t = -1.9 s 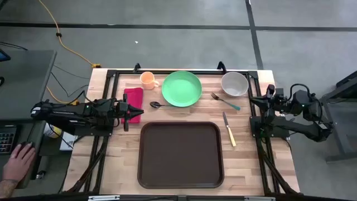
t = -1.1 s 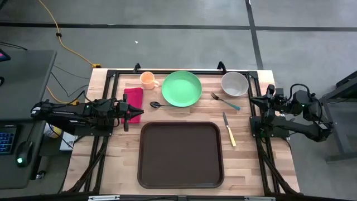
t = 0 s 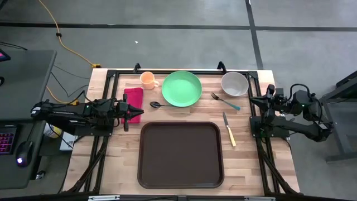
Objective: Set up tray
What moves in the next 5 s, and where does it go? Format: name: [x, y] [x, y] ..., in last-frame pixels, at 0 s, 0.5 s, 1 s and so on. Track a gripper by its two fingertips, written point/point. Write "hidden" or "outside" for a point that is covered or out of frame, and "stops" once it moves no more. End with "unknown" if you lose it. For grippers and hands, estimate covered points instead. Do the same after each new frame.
robot's left gripper: [144, 111]/[144, 113] [144, 111]/[144, 113] [144, 110]/[144, 112] [141, 100]/[142, 103] [128, 83]/[129, 85] [125, 69]/[126, 71] [114, 64]/[115, 66] [114, 66]/[115, 68] [115, 68]/[117, 71] [116, 70]/[117, 73] [116, 72]/[117, 74]
robot's right gripper: [249, 98]/[249, 98] [249, 98]/[249, 98] [249, 98]/[249, 98] [249, 98]/[249, 98] [250, 95]/[250, 95] [254, 82]/[254, 82] [217, 78]/[217, 78] [183, 69]/[183, 69] [160, 80]/[164, 74] [152, 83]/[157, 75] [153, 84]/[158, 77]

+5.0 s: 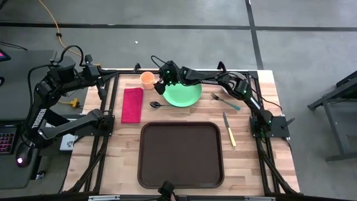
orange mug: [148, 80] [148, 80] [148, 80] [148, 80] [148, 80] [148, 80] [150, 81] [151, 82] [155, 78] [175, 89] [196, 113]
robot's right gripper: [153, 84]/[158, 77] [153, 86]/[158, 79] [152, 87]/[157, 81] [152, 85]/[156, 80] [153, 84]/[155, 81] [153, 83]/[155, 81] [154, 86]/[154, 85] [154, 91]/[154, 91] [155, 83]/[156, 83] [184, 96]/[185, 95] [204, 130]/[205, 129]

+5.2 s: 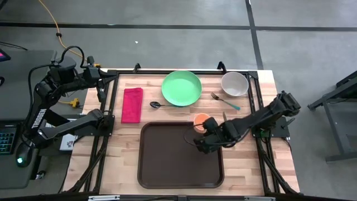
orange mug: [202, 123] [205, 130] [209, 128] stops
robot's right gripper: [205, 135]/[206, 135] [209, 142]/[210, 142] [211, 139]/[212, 138] [210, 141]/[213, 140] [208, 136]/[213, 134] [210, 92]/[214, 90] [196, 68]/[199, 67] [192, 79]/[195, 77] [196, 85]/[200, 81] [197, 88]/[203, 84] [195, 91]/[201, 89]

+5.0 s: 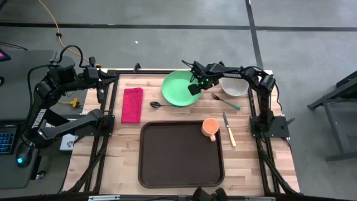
green plate: [182, 89] [179, 91] [177, 96] [175, 94] [171, 98] [176, 141] [178, 155] [179, 168] [183, 172] [189, 167] [194, 162]
robot's left gripper: [119, 76]/[119, 79] [119, 77]/[119, 79] [119, 77]/[119, 79] [119, 77]/[119, 79] [119, 77]/[119, 79] [119, 78]/[119, 80] [119, 80]/[120, 83] [120, 85]/[120, 87] stops
robot's right gripper: [195, 91]/[201, 89] [195, 92]/[198, 92] [194, 91]/[194, 91] [189, 79]/[189, 79] [185, 80]/[185, 80] [192, 122]/[192, 122] [200, 143]/[200, 143] [206, 169]/[206, 169] [198, 157]/[198, 157] [206, 155]/[207, 155] [217, 158]/[217, 158]

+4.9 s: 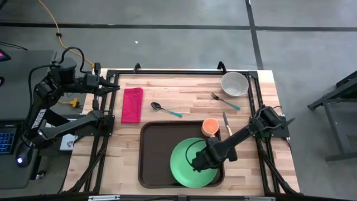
robot's right gripper: [217, 158]/[217, 158] [218, 155]/[218, 155] [217, 154]/[221, 153] [209, 154]/[210, 154] [202, 123]/[202, 123] [223, 79]/[223, 79] [227, 76]/[227, 76] [226, 79]/[226, 79] [222, 87]/[225, 84] stops

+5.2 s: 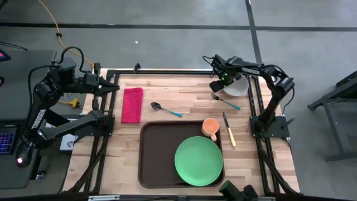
white bowl: [235, 84] [235, 84] [234, 84] [233, 83] [233, 82] [223, 93] [214, 105] [206, 136] [207, 152] [210, 162] [210, 165]
robot's right gripper: [219, 88]/[223, 86] [218, 90]/[222, 88] [220, 89]/[220, 89] [221, 88]/[221, 88] [223, 84]/[223, 84] [221, 86]/[221, 86] [211, 109]/[211, 109] [197, 145]/[197, 145] [193, 161]/[193, 161] [195, 168]/[195, 168] [192, 174]/[192, 174]

